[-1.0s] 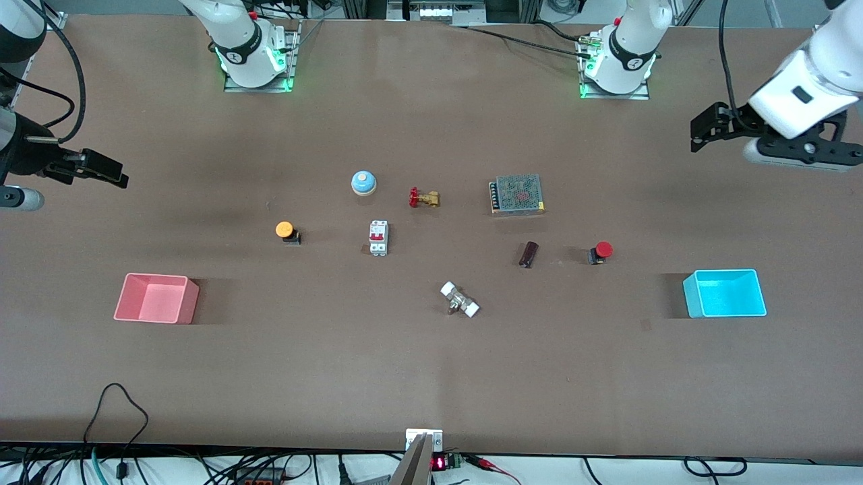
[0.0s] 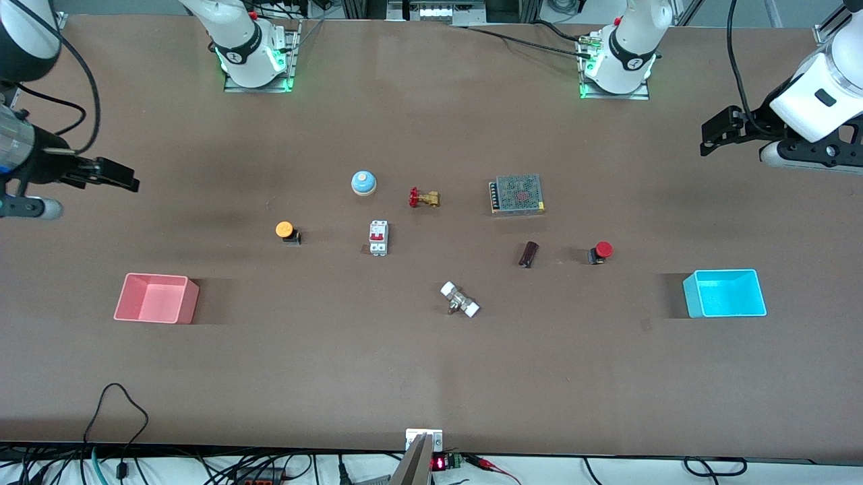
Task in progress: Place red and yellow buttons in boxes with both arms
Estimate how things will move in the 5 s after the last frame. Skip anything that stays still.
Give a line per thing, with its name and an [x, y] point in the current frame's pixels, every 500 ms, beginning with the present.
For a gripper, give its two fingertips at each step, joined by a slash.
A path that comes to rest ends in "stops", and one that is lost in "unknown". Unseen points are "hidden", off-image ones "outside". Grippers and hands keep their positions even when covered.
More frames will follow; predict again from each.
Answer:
yellow push button: [287, 232] [287, 232] [287, 232] [287, 232] [287, 232] [287, 232] [287, 232] [289, 232] [283, 233] [209, 245] [147, 258]
red push button: [600, 253] [600, 253] [600, 253] [600, 253] [600, 253] [600, 253] [600, 253] [624, 255] [684, 264] [727, 283] [725, 288]
robot's left gripper: [703, 152]/[757, 157] [687, 164]/[737, 169] [634, 217]/[677, 221] [595, 242]/[632, 244] [583, 250]/[618, 252] [585, 253]/[611, 254] [587, 254]/[602, 255] [601, 257]/[614, 257] [681, 268]/[697, 268] [716, 284]/[731, 284] [715, 289]/[729, 289]
robot's right gripper: [87, 185]/[135, 188] [146, 211]/[190, 212] [201, 222]/[242, 221] [233, 241]/[271, 238] [255, 243]/[291, 240] [266, 241]/[302, 237] [269, 237]/[304, 233] [277, 237]/[299, 234] [281, 238]/[294, 236] [195, 249]/[210, 249] [133, 261]/[149, 262]

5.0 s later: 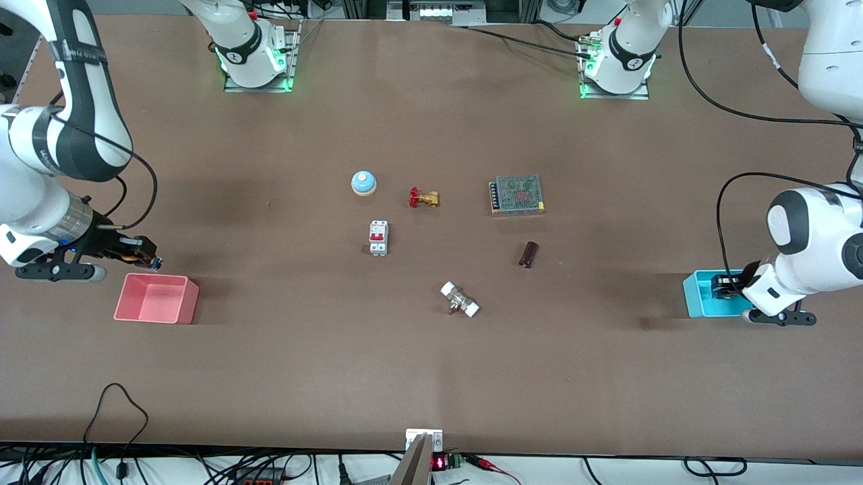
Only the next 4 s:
yellow push button: [147, 257] [152, 275] [157, 287] stops
robot's left gripper: [715, 289]/[729, 290] [710, 289]/[724, 290] [704, 289]/[733, 290] [708, 292]/[743, 294] [725, 272]/[766, 276] [699, 224]/[748, 231] [696, 184]/[752, 193] [715, 180]/[772, 185] [718, 174]/[773, 178]
robot's right gripper: [133, 261]/[149, 261] [139, 279]/[154, 280] [146, 290]/[161, 291] [149, 291]/[164, 292] [146, 291]/[167, 292] [132, 291]/[169, 292] [106, 263]/[148, 262] [135, 215]/[181, 215] [96, 174]/[146, 177]

